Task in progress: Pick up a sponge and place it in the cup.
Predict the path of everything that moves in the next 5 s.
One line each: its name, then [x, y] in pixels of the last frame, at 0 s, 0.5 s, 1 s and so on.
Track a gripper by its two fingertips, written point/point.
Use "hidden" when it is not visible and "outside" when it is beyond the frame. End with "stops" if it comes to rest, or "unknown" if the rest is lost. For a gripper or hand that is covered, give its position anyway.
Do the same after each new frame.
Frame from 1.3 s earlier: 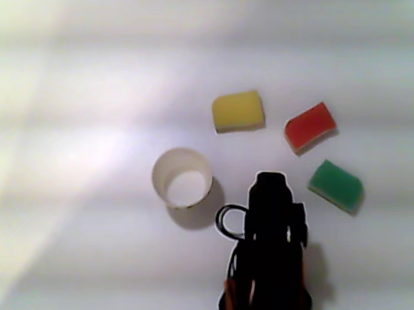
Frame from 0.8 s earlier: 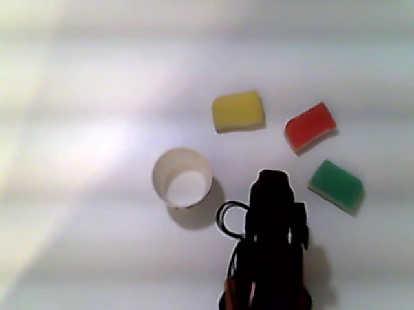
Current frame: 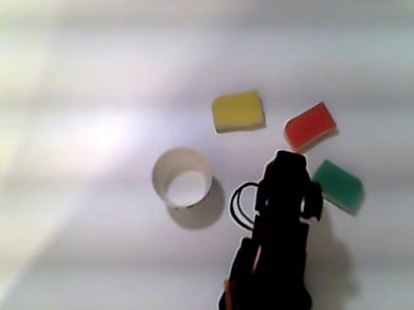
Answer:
red sponge: [310, 129] [310, 129] hidden [310, 129] [310, 129] [306, 123] [278, 120] [244, 117] [201, 128] [172, 153] [178, 168]
black robot gripper: [289, 168]/[289, 174] [303, 123]/[303, 130] [303, 110]/[312, 134] [301, 106]/[315, 139] [301, 109]/[313, 143] [302, 114]/[310, 136] [276, 113]/[282, 132] [243, 110]/[248, 128] [200, 121]/[205, 140] [171, 145]/[177, 164] [176, 149]/[184, 174]

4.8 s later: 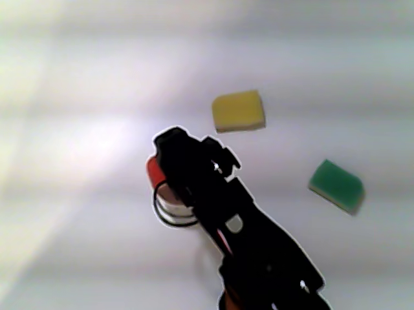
black robot gripper: [175, 157]/[181, 176] [177, 137]/[188, 172] [217, 82]/[221, 90] [268, 62]/[270, 67] [268, 87]/[269, 91] [268, 104]/[269, 108] [263, 145]/[264, 149] [263, 188]/[263, 193] stops

